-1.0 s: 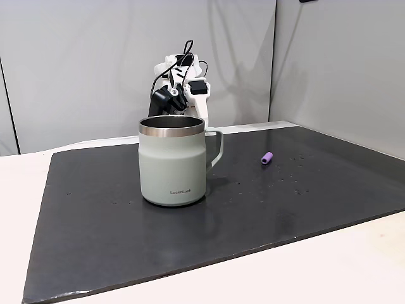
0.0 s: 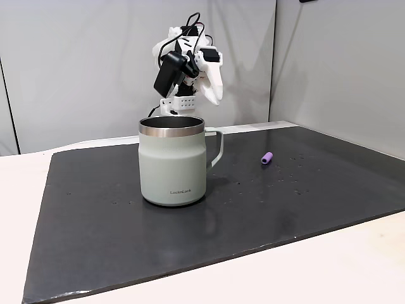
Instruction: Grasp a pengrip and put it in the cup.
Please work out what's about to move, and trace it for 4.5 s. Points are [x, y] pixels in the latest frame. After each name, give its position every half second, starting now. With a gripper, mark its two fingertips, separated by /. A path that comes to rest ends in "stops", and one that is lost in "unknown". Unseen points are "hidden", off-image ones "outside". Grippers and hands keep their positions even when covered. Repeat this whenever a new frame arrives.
purple pen grip: [267, 158] [267, 158] [267, 158] [267, 158] [265, 158] [257, 149] [230, 107] [202, 64] [176, 60] [166, 74]
white robot gripper: [217, 105]/[220, 99] [240, 112]/[245, 108] [254, 133]/[263, 133] [258, 149]/[277, 153] [259, 154]/[272, 157] [253, 150]/[261, 152] [226, 108]/[233, 108] [199, 65]/[205, 64] [175, 61]/[177, 59] [167, 75]/[168, 74]

